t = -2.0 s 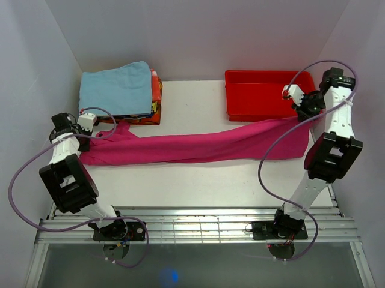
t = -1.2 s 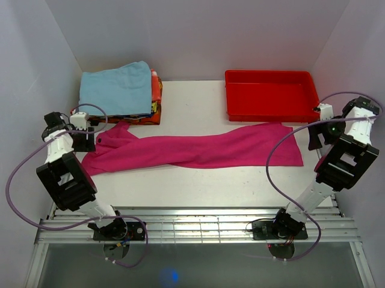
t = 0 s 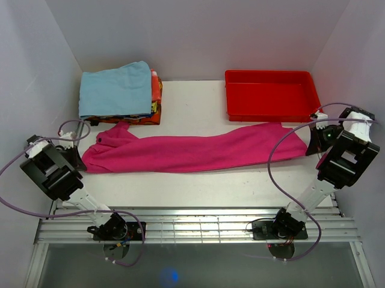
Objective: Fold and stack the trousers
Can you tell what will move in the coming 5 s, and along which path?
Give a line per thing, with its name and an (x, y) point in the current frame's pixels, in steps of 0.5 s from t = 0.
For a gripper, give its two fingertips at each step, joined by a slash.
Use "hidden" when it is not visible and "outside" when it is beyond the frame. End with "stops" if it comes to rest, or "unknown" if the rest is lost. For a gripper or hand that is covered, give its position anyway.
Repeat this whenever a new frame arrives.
pink trousers: (195, 151) (197, 157) (198, 171) (198, 173) (198, 173) (198, 173) (196, 170) (196, 164) (194, 163) stops
robot's left gripper: (85, 168)/(86, 168) (75, 163)/(76, 163) (74, 190)/(85, 189) (83, 140)/(94, 141) (104, 133)/(114, 133) (108, 137)/(118, 137) (114, 139)/(114, 139) (87, 128)/(87, 128) (88, 135)/(88, 135) (86, 137)/(86, 137) (87, 139)/(87, 139)
robot's right gripper: (307, 154)/(307, 154) (328, 165)/(328, 165) (316, 194)/(329, 187) (298, 139)/(312, 135) (279, 142)/(293, 142) (274, 137)/(282, 136) (287, 133)/(287, 133) (312, 126)/(312, 126) (311, 145)/(314, 143) (317, 140)/(333, 134) (288, 130)/(301, 136)

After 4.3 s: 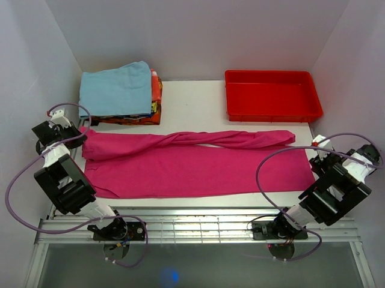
robot's left gripper: (86, 136)/(86, 136) (87, 138)/(87, 138) (87, 139)/(87, 139) (87, 138)/(87, 138) (87, 139)/(87, 139) (87, 139)/(87, 139) (89, 140)/(89, 140) (90, 142)/(90, 142) (90, 142)/(90, 142) (91, 145)/(91, 145) (83, 143)/(83, 143)
robot's right gripper: (312, 168)/(321, 160) (305, 132)/(320, 133) (285, 134)/(296, 140) (285, 126)/(285, 126) (277, 186)/(278, 185) (302, 152)/(312, 133) (278, 160)/(285, 153) (257, 156)/(262, 146) (263, 152)/(263, 152) (266, 119)/(266, 119) (269, 183)/(271, 166)

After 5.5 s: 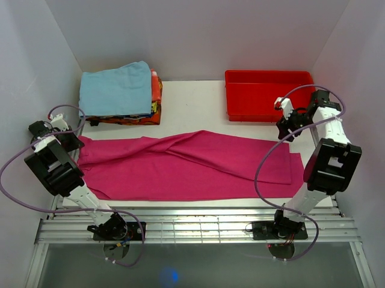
pink trousers: (193, 168) (193, 168) (195, 168) (199, 167) (199, 162) (195, 167) (195, 165) (196, 165) (198, 164) stops
robot's left gripper: (83, 144)/(83, 144) (84, 145)/(84, 145) (86, 146)/(86, 146) (87, 147)/(87, 147) (89, 142)/(89, 142) (88, 144)/(88, 144) (89, 144)/(89, 144) (81, 141)/(88, 138) (77, 149)/(91, 148) (93, 180)/(104, 182) (71, 138)/(84, 140)
robot's right gripper: (278, 138)/(284, 128) (274, 149)/(281, 139) (281, 149)/(282, 149) (293, 135)/(293, 135) (297, 108)/(298, 108) (289, 152)/(289, 152) (295, 156)/(300, 143) (295, 144)/(299, 137) (285, 180)/(288, 174) (297, 191)/(300, 184) (295, 140)/(299, 135)

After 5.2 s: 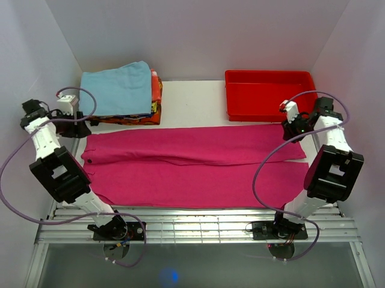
pink trousers: (200, 167) (201, 166) (202, 166) (202, 166) (202, 169) (202, 170) (200, 171) (199, 172) (199, 172) (199, 175) (202, 174)
robot's left gripper: (80, 131)/(92, 132) (112, 135)/(119, 135) (111, 126)/(120, 126) (114, 136)/(122, 137) (108, 143)/(119, 147) (97, 125)/(108, 128) (96, 133)/(105, 134) (96, 123)/(103, 127) (102, 130)/(107, 134) (107, 143)/(108, 145) (106, 144)/(107, 146)
robot's right gripper: (283, 138)/(286, 135) (275, 141)/(276, 140) (275, 134)/(279, 131) (275, 143)/(278, 141) (282, 157)/(290, 143) (286, 137)/(295, 130) (293, 155)/(298, 152) (295, 162)/(298, 158) (295, 163)/(298, 158) (290, 164)/(296, 154) (286, 139)/(293, 129)

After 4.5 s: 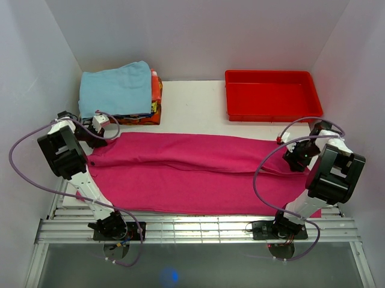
pink trousers: (199, 175) (201, 174) (202, 174) (203, 173) (203, 174) (203, 174) (203, 174) (203, 174) (203, 170) (200, 163) (200, 156)
robot's left gripper: (107, 143)/(108, 144) (106, 144)/(107, 146) (106, 145)/(107, 147) (105, 145)/(106, 146) (105, 137)/(106, 139) (106, 138)/(107, 139) (107, 140)/(108, 141) (107, 140)/(108, 141) (106, 139)/(107, 141) (95, 121)/(97, 122) (94, 112)/(95, 113)
robot's right gripper: (291, 170)/(295, 161) (288, 137)/(295, 128) (281, 142)/(290, 130) (282, 138)/(282, 138) (291, 135)/(293, 132) (283, 138)/(295, 131) (289, 131)/(305, 127) (294, 130)/(300, 129) (290, 134)/(290, 134) (301, 109)/(301, 109) (304, 101)/(304, 101)

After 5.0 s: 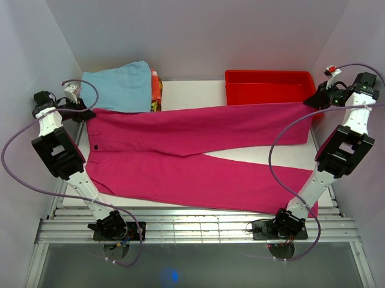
pink trousers: (200, 156) (196, 161) (204, 176) stops
robot's left gripper: (94, 114)/(96, 114) (86, 121)/(87, 122) (79, 161)/(85, 165) (69, 161)/(76, 168) (90, 160)/(98, 167) (98, 159)/(106, 159) (87, 178)/(97, 175) (95, 196)/(103, 192) (95, 197)/(102, 191) (94, 198)/(99, 190) (88, 198)/(93, 191)
robot's right gripper: (304, 102)/(304, 102) (317, 123)/(317, 123) (300, 190)/(300, 190) (313, 179)/(313, 179) (307, 187)/(307, 187) (314, 166)/(314, 166) (316, 168)/(316, 168) stops

